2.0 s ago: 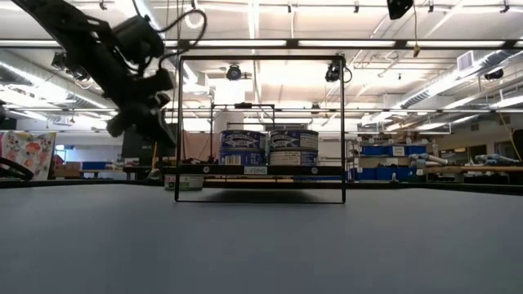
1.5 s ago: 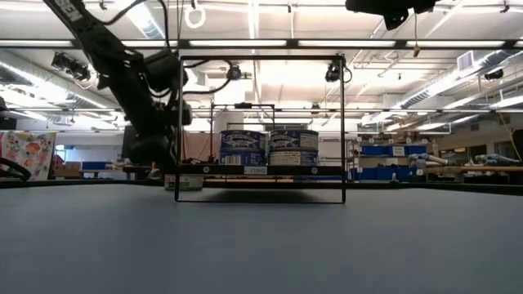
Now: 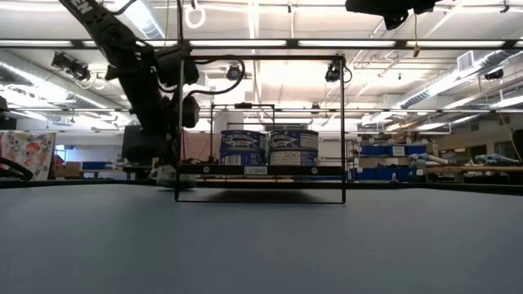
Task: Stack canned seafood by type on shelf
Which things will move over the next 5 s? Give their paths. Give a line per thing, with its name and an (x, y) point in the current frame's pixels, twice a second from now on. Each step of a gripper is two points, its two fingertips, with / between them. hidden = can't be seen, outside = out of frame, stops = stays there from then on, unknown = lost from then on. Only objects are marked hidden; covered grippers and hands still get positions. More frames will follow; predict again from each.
green Bumble Bee tuna can: (177, 177) (178, 180) (180, 182) (181, 181) (171, 176) (162, 177) (160, 183) (160, 183) (147, 183) (116, 185) (101, 185)
robot's left gripper: (179, 167)/(179, 167) (171, 161)/(171, 161) (179, 165)/(177, 167) (177, 179)/(174, 184) (173, 177)/(173, 177) (161, 152)/(160, 152) (164, 134)/(164, 134) (173, 169)/(173, 169) (162, 178)/(162, 178) (131, 175)/(131, 175) (99, 150)/(99, 150)
robot's right gripper: (347, 5)/(347, 6) (350, 3)/(349, 3) outside outside outside outside outside outside outside outside outside

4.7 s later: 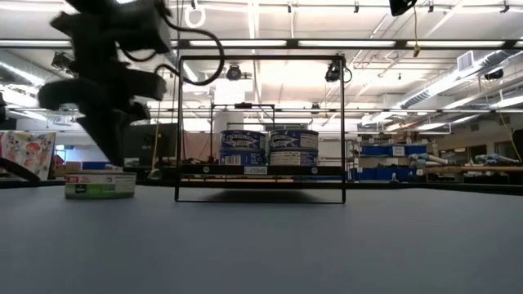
green Bumble Bee tuna can: (101, 185) (101, 185) (99, 186) (97, 188) (95, 189) (87, 191) (78, 192) (91, 193) (152, 195) (190, 195) (196, 194)
robot's left gripper: (119, 166)/(119, 166) (111, 141)/(111, 141) (110, 165)/(110, 165) (98, 175)/(98, 175) (84, 183)/(84, 183) (80, 147)/(80, 147) (29, 150)/(29, 150) (22, 194)/(22, 194) (87, 203)/(87, 203) (132, 184)/(132, 184) (151, 135)/(135, 140)
robot's right gripper: outside outside outside outside outside outside outside (222, 24)/(222, 25) (229, 41)/(229, 48) (244, 65)/(241, 72) (253, 78)/(248, 82)

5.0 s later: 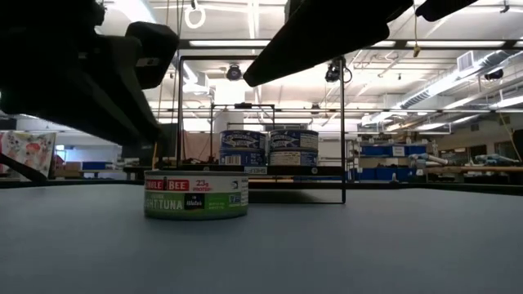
green Bumble Bee tuna can: (196, 194) (199, 194) (211, 181) (229, 159) (241, 143) (233, 131) (239, 38) hidden hidden hidden hidden
robot's left gripper: (151, 135)/(135, 140) (172, 178)/(152, 196) (174, 174)/(173, 174) (220, 128)/(220, 128) (234, 113)/(234, 113) (236, 84)/(235, 84) outside outside outside outside outside
robot's right gripper: (253, 78)/(248, 82) (254, 80)/(249, 83) (264, 79)/(257, 84) (284, 166)/(271, 123) (251, 171)/(255, 116) (244, 148)/(247, 122) (253, 42)/(254, 24) outside outside outside outside

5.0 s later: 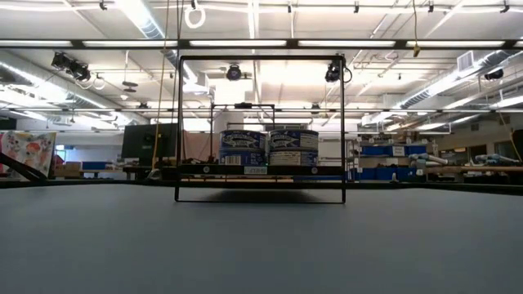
green Bumble Bee tuna can: hidden hidden hidden hidden hidden hidden (235, 79) (245, 120) (248, 136) hidden hidden
robot's left gripper: outside outside outside outside outside (216, 16)/(215, 24) (229, 69)/(229, 77) (245, 112)/(244, 121) (243, 134)/(241, 143) (240, 138)/(236, 149) (236, 141)/(232, 152)
robot's right gripper: outside outside outside outside outside outside (303, 31)/(303, 31) (321, 53)/(321, 53) (324, 60)/(324, 60) stops

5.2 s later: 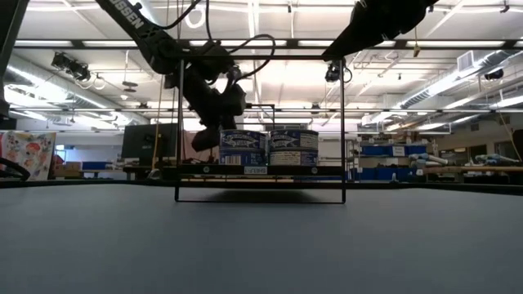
robot's left gripper: (238, 139)/(234, 150) (234, 142)/(230, 153) (237, 131)/(235, 140) (234, 104)/(234, 105) (233, 89)/(233, 89) (225, 73)/(225, 73) (218, 69)/(218, 69) (208, 56)/(208, 56) (210, 46)/(210, 46) (177, 52)/(177, 52) (150, 58)/(150, 58)
robot's right gripper: (323, 58)/(323, 58) (322, 56)/(322, 56) (322, 56)/(322, 56) (314, 58)/(314, 58) (317, 57)/(317, 57) (345, 71)/(345, 71) (365, 82)/(365, 82) (384, 90)/(384, 90) (399, 90)/(399, 90) (400, 86)/(400, 86) (400, 86)/(400, 86)

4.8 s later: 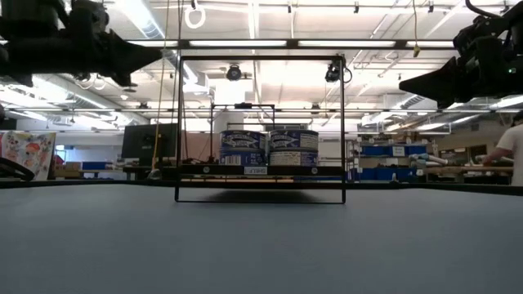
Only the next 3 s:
robot's left gripper: (162, 52)/(162, 52) (143, 71)/(143, 71) (140, 79)/(140, 79) stops
robot's right gripper: (400, 86)/(400, 86) (400, 86)/(400, 86) (397, 96)/(397, 96) stops

